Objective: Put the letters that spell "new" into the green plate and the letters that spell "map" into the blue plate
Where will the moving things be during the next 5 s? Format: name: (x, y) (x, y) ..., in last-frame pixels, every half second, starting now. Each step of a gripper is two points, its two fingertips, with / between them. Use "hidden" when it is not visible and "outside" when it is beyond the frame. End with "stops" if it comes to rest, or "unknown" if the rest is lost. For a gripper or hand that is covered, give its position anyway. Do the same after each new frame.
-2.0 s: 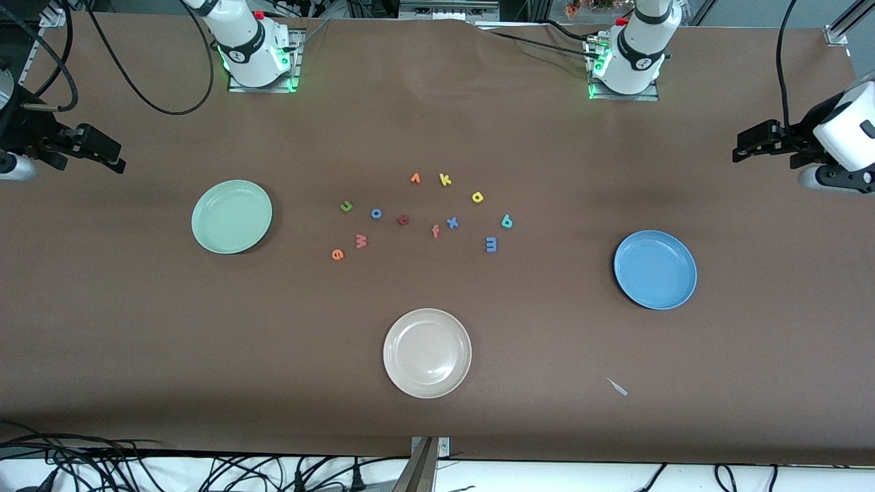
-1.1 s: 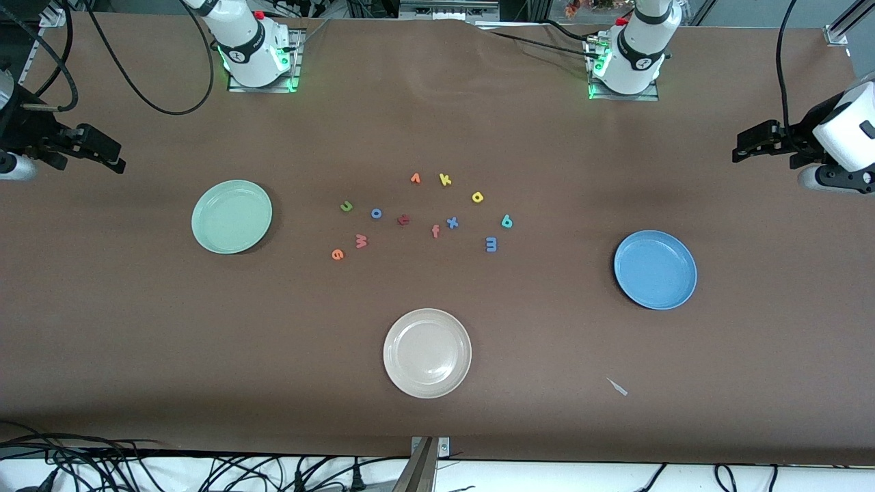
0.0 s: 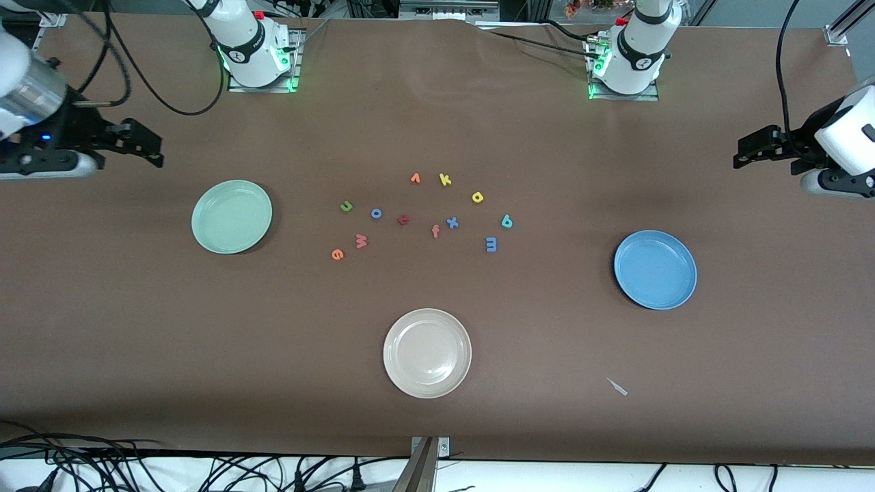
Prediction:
red letter w: (361, 242) (361, 242) (361, 242) (361, 242) (361, 242) (361, 242) (359, 243) (321, 241) (260, 228) (248, 219) (247, 217)
robot's left gripper: (734, 163)/(788, 170) (669, 209)/(713, 217) (573, 239)/(613, 246) (497, 226)/(534, 231) (485, 219)/(519, 223) (489, 218)/(516, 220) (496, 219)/(512, 220) (505, 219)/(515, 220) (562, 231)/(573, 235) (649, 253)/(659, 259) (638, 259)/(658, 273)
robot's right gripper: (107, 165)/(161, 163) (199, 193)/(246, 186) (274, 223)/(315, 227) (294, 235)/(331, 238) (330, 237)/(359, 240) (349, 241)/(371, 243) (358, 241)/(367, 242) (313, 239)/(324, 240) (247, 220)/(258, 220) (237, 215)/(249, 214) (230, 223)/(267, 222)

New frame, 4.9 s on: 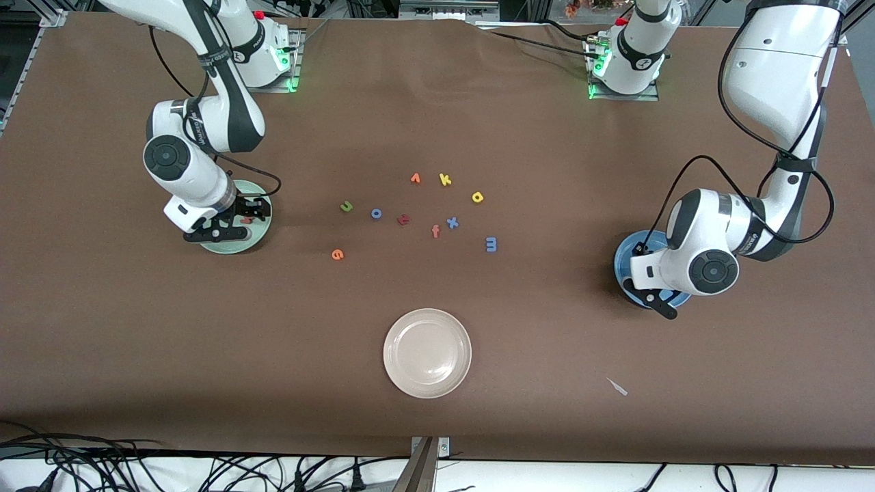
orange letter e: (338, 254) (338, 254) hidden hidden hidden hidden hidden hidden (238, 206) hidden (238, 206)
blue letter m: (491, 245) (491, 245) hidden hidden hidden hidden hidden hidden hidden hidden (647, 279)
robot's left gripper: (642, 259)/(659, 270) (574, 253)/(610, 265) (502, 246)/(539, 249) (471, 239)/(506, 236) (475, 240)/(503, 237) (484, 241)/(494, 240) (527, 252)/(538, 252) (604, 251)/(615, 254) (649, 255)/(660, 262) (605, 248)/(638, 263) (541, 230)/(578, 235)
robot's right gripper: (228, 221)/(261, 219) (275, 237)/(313, 241) (306, 253)/(335, 258) (318, 255)/(345, 260) (325, 255)/(342, 258) (325, 256)/(336, 258) (264, 234)/(276, 234) (222, 212)/(233, 211) (217, 206)/(241, 205) (238, 209)/(275, 215) (311, 205)/(338, 220)

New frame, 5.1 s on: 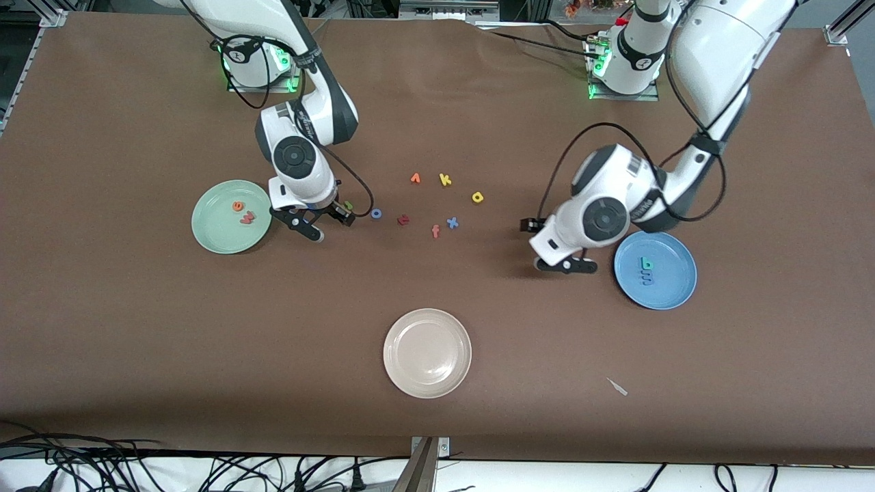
green letter n: (346, 206) hidden hidden hidden hidden hidden (223, 227) stops
yellow letter a: (477, 197) (477, 197) hidden hidden hidden hidden hidden hidden hidden hidden (662, 273)
robot's left gripper: (531, 227)/(568, 230) (477, 206)/(509, 196) (464, 206)/(493, 190) (465, 206)/(486, 193) (469, 203)/(477, 198) (478, 206)/(487, 201) (551, 225)/(561, 225) (640, 255)/(651, 259) (651, 270)/(670, 280) (669, 264)/(709, 280) (705, 243)/(754, 250)
robot's right gripper: (316, 205)/(342, 221) (336, 204)/(356, 220) (342, 207)/(356, 218) (333, 211)/(341, 217) (261, 213)/(271, 217) (216, 225)/(227, 227) (207, 222)/(235, 225) (191, 227)/(233, 227) (94, 220)/(149, 221) (58, 174)/(114, 174) (62, 159)/(118, 158)

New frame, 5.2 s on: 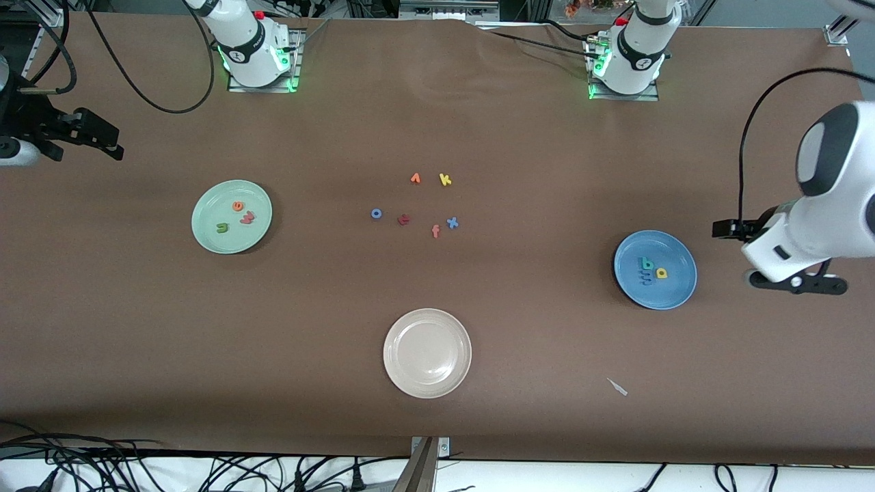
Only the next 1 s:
robot's left gripper: (721, 233)/(775, 236) (722, 208)/(776, 208) (713, 152)/(769, 152)

